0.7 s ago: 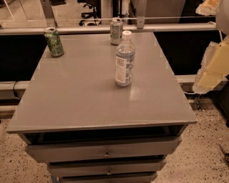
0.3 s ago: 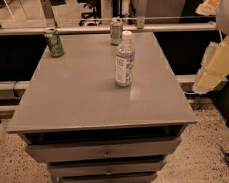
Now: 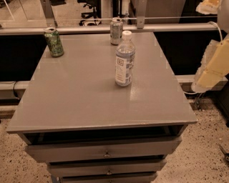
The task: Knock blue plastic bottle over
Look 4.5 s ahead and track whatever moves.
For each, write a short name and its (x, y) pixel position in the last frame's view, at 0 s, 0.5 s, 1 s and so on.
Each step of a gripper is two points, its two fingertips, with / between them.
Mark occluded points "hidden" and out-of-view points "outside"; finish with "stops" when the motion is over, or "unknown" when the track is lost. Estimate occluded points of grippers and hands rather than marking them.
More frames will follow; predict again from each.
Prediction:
clear plastic bottle with white cap: (125, 60) (125, 60) (125, 60) (124, 60) (124, 60) (115, 57) (94, 62) (77, 69) (79, 70) (80, 70)
robot gripper: (195, 89)/(198, 9) (164, 96)/(173, 33) (143, 95)/(156, 42) (128, 90)/(142, 44) (113, 85)/(128, 45) (101, 78)/(120, 40) (90, 75)/(110, 39) (87, 74)/(107, 39) (101, 74)/(117, 36) (111, 74)/(124, 34)

